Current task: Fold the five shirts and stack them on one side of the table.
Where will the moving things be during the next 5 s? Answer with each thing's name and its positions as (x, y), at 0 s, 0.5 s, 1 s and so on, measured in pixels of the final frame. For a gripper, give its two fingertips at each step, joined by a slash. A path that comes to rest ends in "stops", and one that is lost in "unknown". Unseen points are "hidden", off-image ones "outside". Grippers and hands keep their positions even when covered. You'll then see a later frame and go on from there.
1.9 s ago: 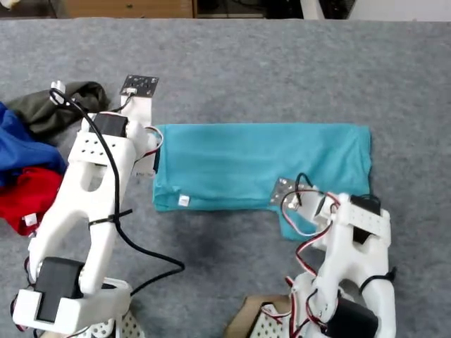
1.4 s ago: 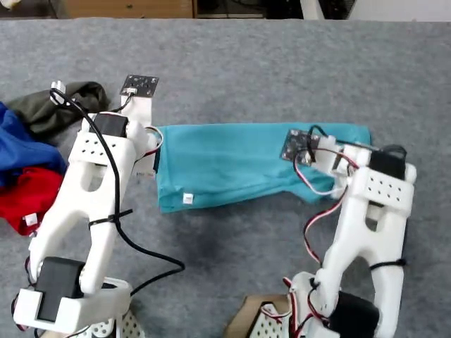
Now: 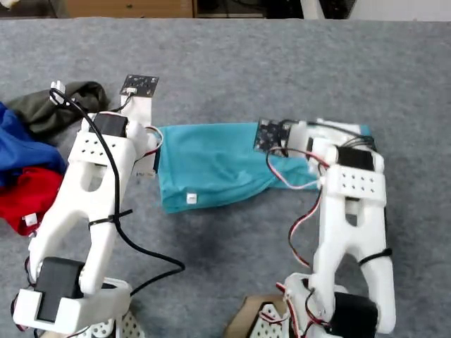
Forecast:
teal shirt: (259, 163) (259, 163) (258, 163) (258, 163) (258, 163) (258, 163) (258, 163) (258, 163) (258, 163) (259, 163) (249, 161)
left gripper: (155, 172)/(146, 170) (203, 186)/(189, 184) (192, 218)/(176, 210) (197, 208)/(185, 203) (187, 191)/(172, 186) (178, 174)/(160, 170) (168, 156)/(148, 154) (170, 173)/(143, 170) (171, 178)/(148, 175) (170, 176)/(159, 174) (156, 167)/(149, 165)
right gripper: (330, 167)/(334, 161) (308, 180)/(316, 173) (308, 180)/(319, 173) (328, 154)/(340, 146) (334, 149)/(345, 142) (340, 144)/(350, 139) (346, 139)/(356, 136) (373, 144)/(383, 146) (373, 145)/(383, 146) (373, 145)/(383, 146) (380, 146)/(390, 148)

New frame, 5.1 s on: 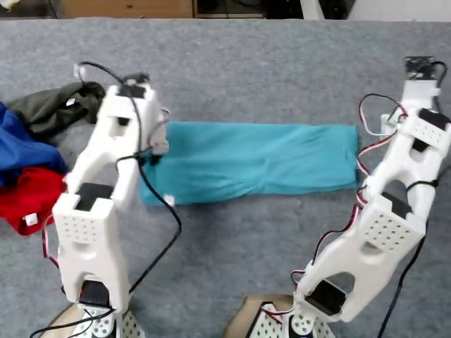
teal shirt: (247, 161) (261, 160) (275, 160) (289, 159) (290, 158) stops
left gripper: (152, 165)/(145, 163) (202, 160)/(195, 159) (251, 155)/(244, 154) (300, 151)/(293, 150) (303, 145)/(292, 145) (306, 139)/(291, 139) (309, 134)/(290, 134) (242, 123)/(230, 123) (214, 117)/(204, 117) (215, 119)/(206, 119) (224, 122)/(216, 122)
right gripper: (381, 146)/(391, 149) (392, 149)/(401, 151) (402, 151)/(412, 154) (413, 153)/(422, 156) (418, 154)/(427, 158) (423, 156)/(432, 160) (428, 158)/(437, 162) (362, 135)/(371, 134) (323, 137)/(333, 134) (323, 157)/(331, 155) (341, 166)/(350, 164)

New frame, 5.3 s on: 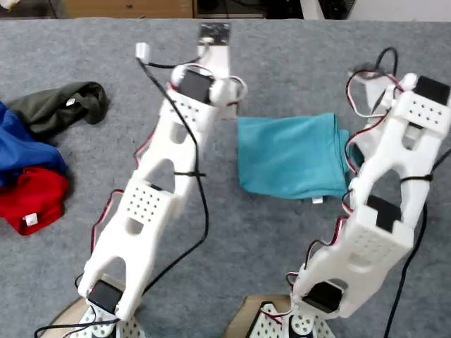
left gripper: (231, 125)/(223, 125) (262, 143)/(254, 143) (263, 149)/(255, 149) (262, 161)/(255, 161) (261, 174)/(254, 173) (261, 186)/(254, 184) (260, 146)/(252, 146) (258, 139)/(250, 139) (256, 145)/(249, 145) (255, 139)/(247, 139) (247, 124)/(239, 125)
right gripper: (355, 165)/(364, 164) (347, 167)/(355, 165) (343, 182)/(351, 180) (341, 166)/(349, 164) (339, 150)/(347, 147) (337, 134)/(345, 131) (351, 120)/(360, 117) (348, 141)/(357, 138) (342, 170)/(350, 169) (347, 180)/(356, 179) (349, 196)/(361, 196)

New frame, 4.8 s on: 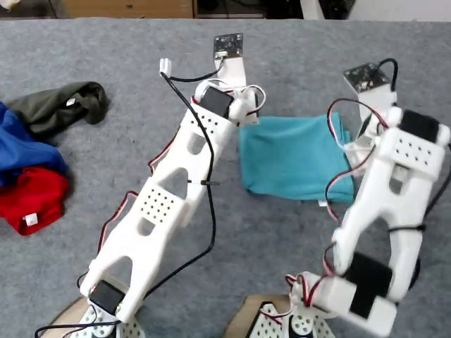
teal shirt: (295, 157) (295, 157) (295, 157) (295, 157) (294, 156) (294, 155) (298, 158) (339, 186) (391, 243) (404, 269) (405, 281)
left gripper: (254, 130)/(245, 131) (237, 115)/(229, 115) (237, 114)/(228, 115) (236, 113)/(228, 114) (236, 113)/(228, 113) (236, 113)/(228, 113) (236, 113)/(228, 113) (236, 113)/(228, 113) (235, 112)/(227, 113) (225, 109)/(216, 110) (179, 97)/(169, 98)
right gripper: (357, 176)/(366, 175) (337, 227)/(352, 229) (324, 197)/(343, 211) (315, 179)/(335, 198) (315, 178)/(329, 192) (316, 179)/(325, 187) (326, 181)/(332, 186) (374, 201)/(379, 207) (418, 281)/(421, 288) (429, 302)/(430, 313) (436, 295)/(437, 311)

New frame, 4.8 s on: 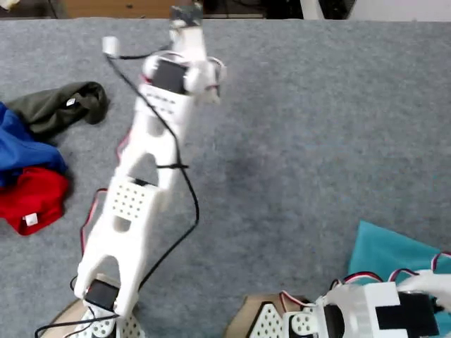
blue shirt with white print: (18, 149) (18, 149) (18, 149) (17, 149) (42, 132) (133, 148) (210, 201) (208, 195) stops
red shirt: (25, 194) (25, 194) (25, 194) (25, 194) (28, 188) (41, 175) (51, 169) (50, 169) (41, 166) (19, 162) (24, 162)
left gripper: (218, 107)/(209, 108) (120, 81)/(109, 84) (54, 135)/(48, 144) (1, 174)/(0, 186) (38, 140)/(34, 144) (150, 139)/(140, 140) (192, 168)/(174, 172) (105, 141)/(83, 152) (52, 173)/(45, 177) outside (25, 147)/(12, 159)
right gripper: (431, 304)/(431, 318) (444, 282)/(447, 299) (394, 241)/(404, 250) (353, 209)/(369, 211) (353, 207)/(364, 209) (353, 195)/(364, 197) (324, 179)/(336, 178) (262, 160)/(276, 157) (232, 145)/(246, 142) (260, 129)/(277, 126) (253, 139)/(271, 135)

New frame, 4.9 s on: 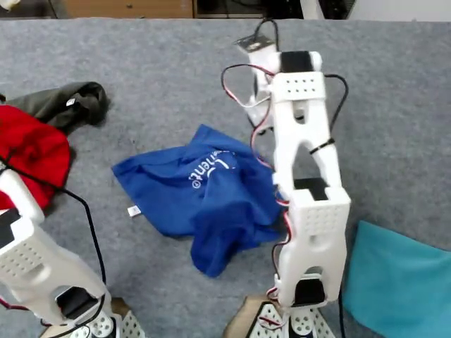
blue shirt with white print: (208, 195) (205, 195) (222, 180) (252, 155) (266, 152) (279, 149) (285, 150) (282, 137) (252, 139) (221, 141) (206, 146)
left gripper: (8, 161)/(0, 170) (90, 92)/(62, 114) (163, 143)/(133, 151) (185, 142)/(155, 154) (208, 144)/(179, 152) (232, 146)/(202, 151) (255, 175)/(248, 173) (248, 135)/(240, 134) (225, 127)/(216, 128) (202, 119)/(191, 122) (170, 129)/(156, 135)
right gripper: (261, 134)/(280, 129) (224, 161)/(233, 158) (266, 137)/(273, 135) (300, 115)/(308, 115) (317, 107)/(328, 108) (334, 99)/(348, 100) (402, 103)/(413, 108) (405, 104)/(416, 109) (393, 102)/(405, 107) (382, 101)/(394, 106) (337, 107)/(351, 110)

